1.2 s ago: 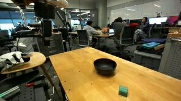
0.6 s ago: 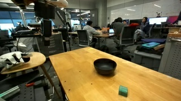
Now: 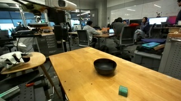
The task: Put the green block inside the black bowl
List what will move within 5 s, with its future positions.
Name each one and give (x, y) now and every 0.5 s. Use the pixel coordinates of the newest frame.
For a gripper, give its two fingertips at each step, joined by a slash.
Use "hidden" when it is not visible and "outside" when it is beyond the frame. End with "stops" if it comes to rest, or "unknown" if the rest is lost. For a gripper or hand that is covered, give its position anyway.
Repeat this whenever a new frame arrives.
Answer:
green block: (123, 91) (123, 91) (123, 91) (123, 91) (123, 91) (123, 91) (123, 92) (124, 90) (125, 83) (119, 69) (109, 61)
gripper: (60, 48)/(59, 43) (79, 54)/(78, 48) (95, 62)/(94, 56) (107, 75)/(107, 66) (115, 86)/(115, 75) (120, 94)/(120, 82) (123, 100)/(122, 91) (124, 96)/(123, 90) (125, 88)/(125, 83) (120, 73)/(119, 69) (108, 62)/(107, 59)

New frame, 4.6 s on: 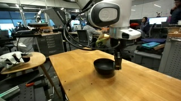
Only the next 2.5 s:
green block: (117, 66) (107, 60) (104, 60) (104, 63) (105, 66) (105, 67)
gripper: (118, 70)/(117, 66) (106, 61)/(105, 58) (105, 65)/(104, 62) (108, 66)/(106, 61) (108, 63)/(106, 57) (104, 56)/(99, 52)

